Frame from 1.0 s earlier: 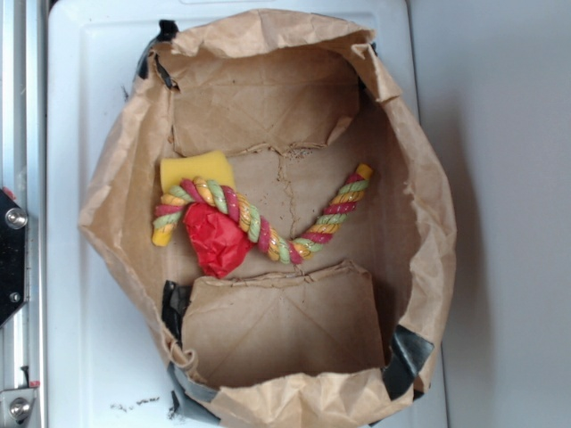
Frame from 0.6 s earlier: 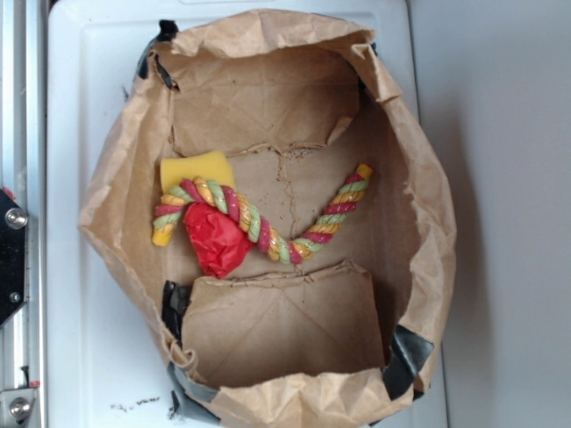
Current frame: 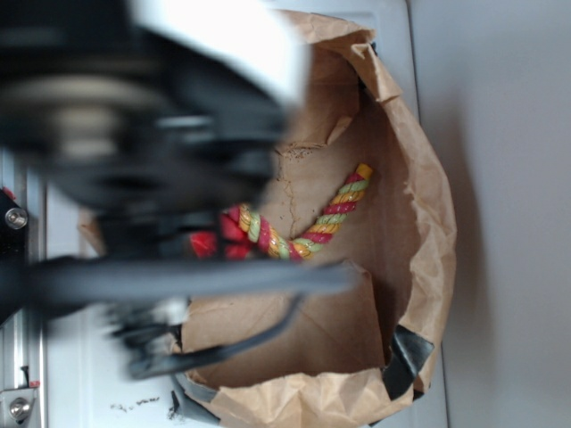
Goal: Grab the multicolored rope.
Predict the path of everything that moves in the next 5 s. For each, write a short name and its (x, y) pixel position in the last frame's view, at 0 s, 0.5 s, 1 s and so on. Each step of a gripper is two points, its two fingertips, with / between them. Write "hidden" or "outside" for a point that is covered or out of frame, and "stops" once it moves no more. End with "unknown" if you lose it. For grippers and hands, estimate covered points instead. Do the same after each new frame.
robot gripper: (147, 165)/(168, 299) (245, 136)/(243, 261) (279, 149)/(281, 257) (298, 163)/(300, 264) (302, 176)/(309, 277) (306, 179)/(319, 279) (305, 185)/(318, 281) (302, 201)/(314, 286) (299, 217)/(310, 291) (303, 215)/(314, 272) (313, 217)/(325, 271)

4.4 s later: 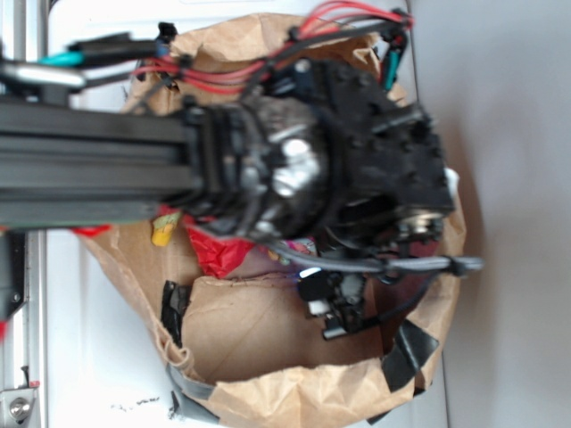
multicolored twisted rope: (262, 223) (265, 223) (269, 223) (271, 224) (272, 227) (270, 228) (244, 217) (231, 219) (219, 220) (217, 200) (211, 187)
red crumpled paper: (219, 240) (221, 241) (224, 242) (226, 243) (227, 243) (218, 242) (201, 242) (205, 240) (208, 239) (221, 240) (227, 241)
robot gripper: (302, 214)/(311, 273) (311, 217)/(323, 271) (320, 219)/(334, 269) (328, 224)/(343, 266) (331, 239)/(341, 257) (323, 243)/(330, 260) (287, 219)/(294, 238) (268, 219)/(273, 241) (249, 218)/(252, 243) (249, 192)/(251, 220) (239, 177)/(242, 206)

